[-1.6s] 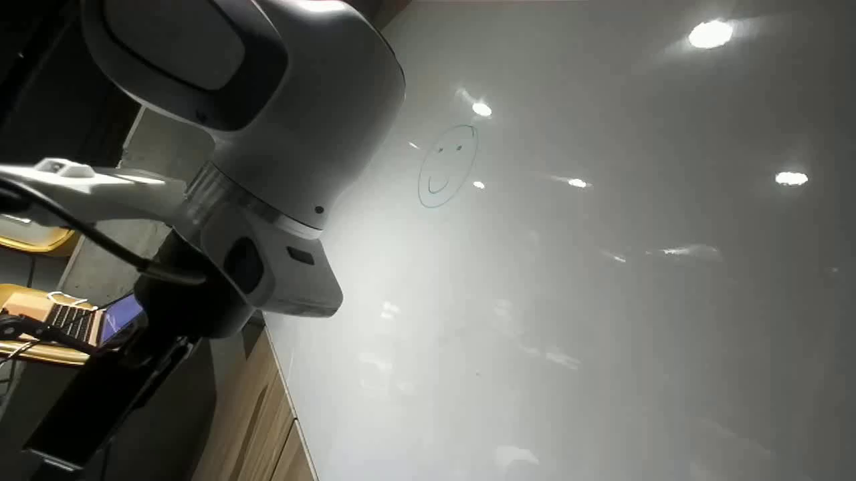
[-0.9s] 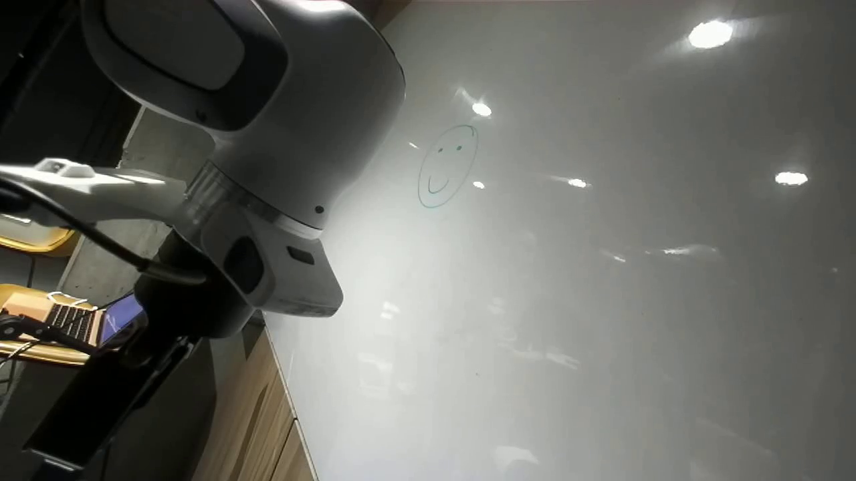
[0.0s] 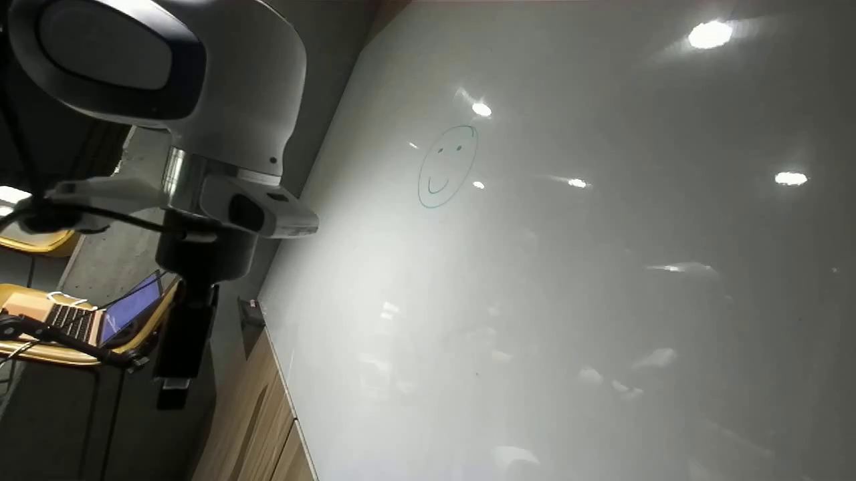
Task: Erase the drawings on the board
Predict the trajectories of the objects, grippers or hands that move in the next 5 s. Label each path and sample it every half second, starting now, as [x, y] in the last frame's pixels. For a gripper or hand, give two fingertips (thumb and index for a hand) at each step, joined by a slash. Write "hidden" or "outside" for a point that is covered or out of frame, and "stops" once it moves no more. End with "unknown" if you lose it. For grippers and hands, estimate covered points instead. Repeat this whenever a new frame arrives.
gripper: [166, 410]/[179, 357] [230, 398]/[217, 361] outside/[187, 457] outside outside outside outside outside outside outside outside

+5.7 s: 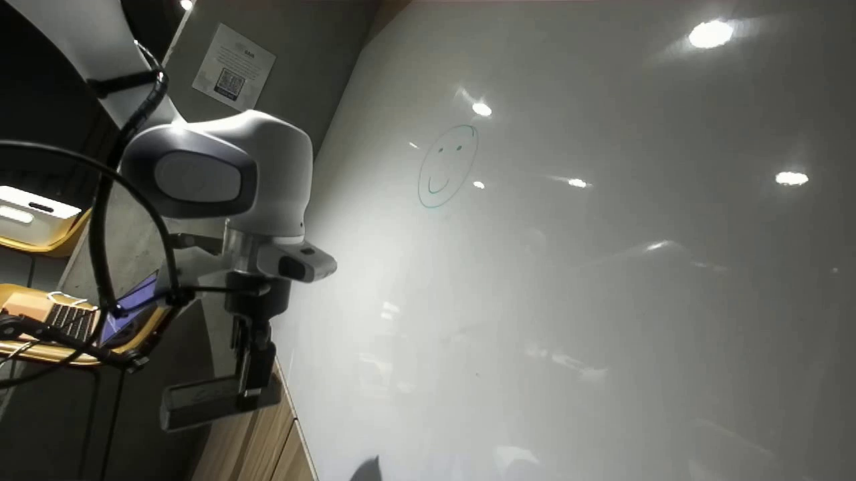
black whiteboard eraser: [219, 401] [281, 326] [332, 261] [359, 232] [379, 220] [389, 217] [391, 216] [396, 214] [401, 212] [405, 211] [415, 212]
human hand: outside outside outside outside outside outside outside outside [0, 73]/[14, 85] [0, 62]/[11, 72] [0, 57]/[10, 67]
gripper: [246, 411]/[240, 388] [308, 325]/[299, 309] [353, 263]/[342, 251] [382, 230]/[369, 220] [404, 219]/[389, 211] [410, 217]/[395, 209] [413, 215]/[398, 208] [418, 212]/[402, 206] [422, 208]/[406, 203] [425, 206]/[409, 201] [435, 202]/[419, 197]

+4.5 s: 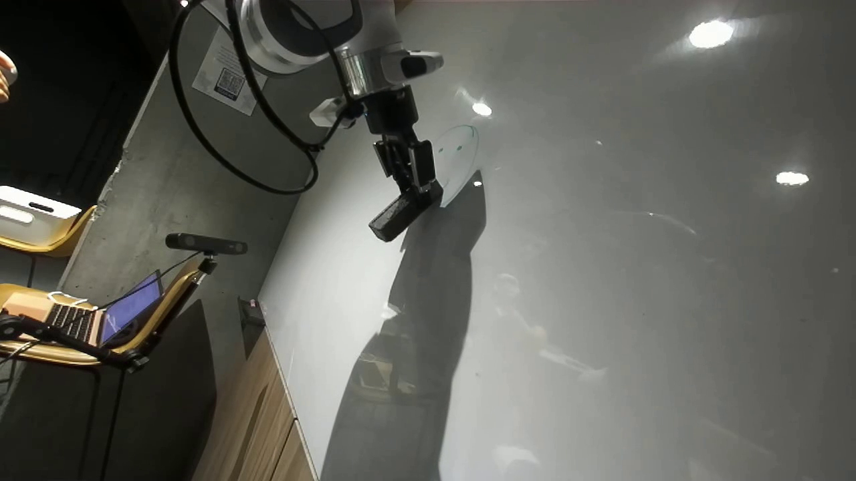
black whiteboard eraser: [405, 211] [415, 212] [421, 211] [457, 152] [483, 110] [492, 94] [472, 138] [461, 179] [451, 199] [418, 185] [405, 172]
white VR controller: [3, 72] [3, 67] [3, 56] [3, 45] [2, 62] [0, 92] hidden hidden hidden [1, 110] [4, 116]
human hand: [0, 61]/[11, 71] [0, 57]/[10, 66] [0, 45]/[11, 55] [0, 33]/[9, 43] outside outside outside outside outside [0, 98]/[12, 107] [3, 103]/[19, 114]
gripper: [426, 206]/[410, 200] [435, 203]/[420, 197] [435, 202]/[420, 197] [475, 140]/[457, 140] [519, 69]/[498, 75] [518, 71]/[497, 77] [489, 127]/[470, 129] [479, 171]/[460, 170] [468, 188]/[450, 184] [433, 175]/[417, 172] [414, 155]/[398, 153]

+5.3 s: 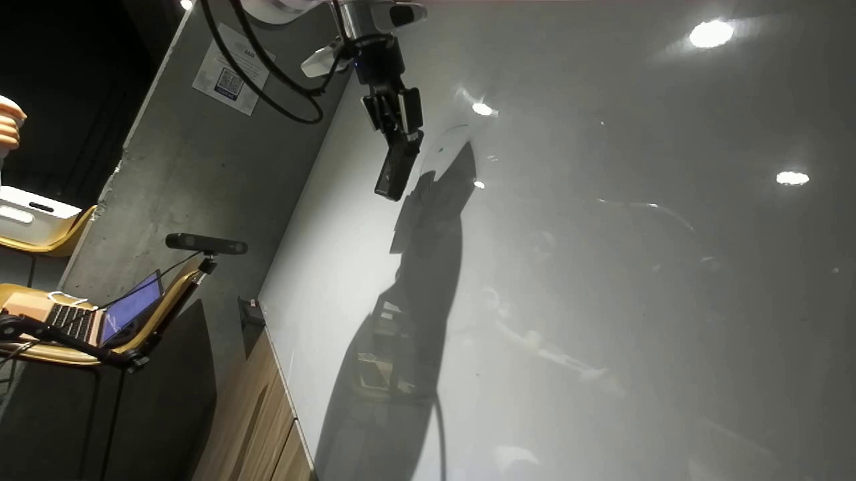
black whiteboard eraser: [399, 164] [402, 160] [401, 159] [393, 162] [385, 164] [378, 166] [374, 167] [374, 167] [374, 167] [371, 199] [367, 253]
white VR controller: [5, 120] [11, 130] [21, 140] [17, 139] [12, 138] [9, 137] [10, 136] [23, 147] [41, 157] [41, 157] [20, 144]
human hand: [4, 106]/[23, 118] [14, 113]/[38, 128] [27, 124]/[53, 139] [21, 124]/[47, 138] [16, 124]/[40, 138] [11, 124]/[35, 137] [11, 123]/[35, 136] [28, 131]/[55, 144] [48, 145]/[78, 156] [47, 146]/[76, 160] [26, 135]/[53, 151]
gripper: [414, 154]/[398, 152] [418, 149]/[401, 148] [417, 148]/[400, 148] [413, 152]/[396, 152] [408, 151]/[391, 151] [394, 154]/[378, 154] [391, 155]/[375, 154] [391, 155]/[375, 154] [391, 155]/[375, 154] [390, 162]/[374, 161] [380, 257]/[366, 251]

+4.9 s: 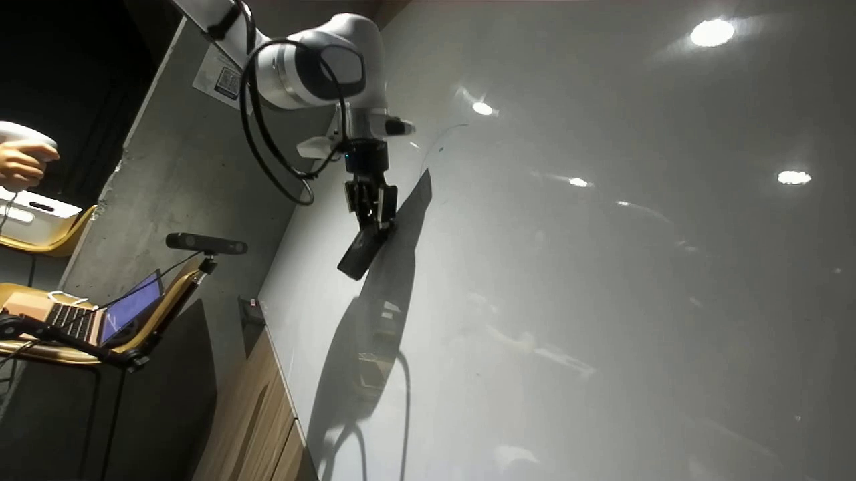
black whiteboard eraser: [366, 249] [369, 263] [389, 233] [407, 200] [424, 167] [443, 137] [459, 134] [461, 134] [420, 166] [400, 181] [409, 179]
white VR controller: [23, 150] [12, 130] [8, 111] [10, 97] [13, 84] [10, 80] [4, 87] [23, 111] [31, 123] [29, 121] [25, 107]
human hand: [29, 140]/[58, 156] [16, 120]/[40, 136] [9, 101]/[32, 116] [12, 86]/[36, 101] [17, 70]/[42, 87] [12, 68]/[37, 84] [0, 77]/[8, 91] [29, 96]/[56, 113] [38, 109]/[67, 125] [36, 107]/[64, 124] [33, 94]/[62, 111]
gripper: [381, 239]/[367, 234] [382, 253]/[367, 247] [400, 223]/[384, 220] [424, 198]/[407, 197] [437, 168]/[419, 168] [459, 124]/[441, 127] [477, 120]/[458, 125] [480, 120]/[460, 126] [434, 155]/[417, 158] [414, 171]/[398, 173] [424, 169]/[408, 171]

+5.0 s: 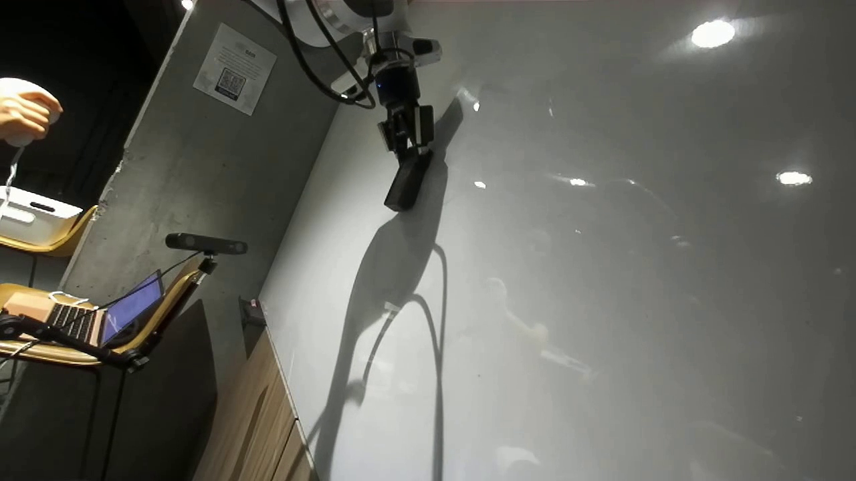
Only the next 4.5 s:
black whiteboard eraser: [409, 179] [423, 168] [433, 154] [439, 145] [436, 150] [421, 172] [413, 188] [413, 192] [413, 196] [448, 230]
white VR controller: [25, 107] [38, 95] [38, 83] [27, 102] [16, 124] [9, 133] [1, 146] hidden hidden hidden
human hand: [33, 94]/[62, 111] [45, 80]/[74, 96] [46, 67]/[74, 84] [34, 87]/[62, 103] [19, 111]/[45, 126] [6, 125]/[28, 137] [0, 140]/[4, 152] outside outside outside
gripper: [424, 169]/[408, 171] [439, 156]/[423, 161] [449, 141]/[432, 147] [458, 127]/[441, 134] [453, 133]/[436, 139] [437, 160]/[422, 162] [427, 177]/[414, 178] [427, 182]/[413, 183] [429, 186]/[415, 187] [463, 216]/[446, 216]

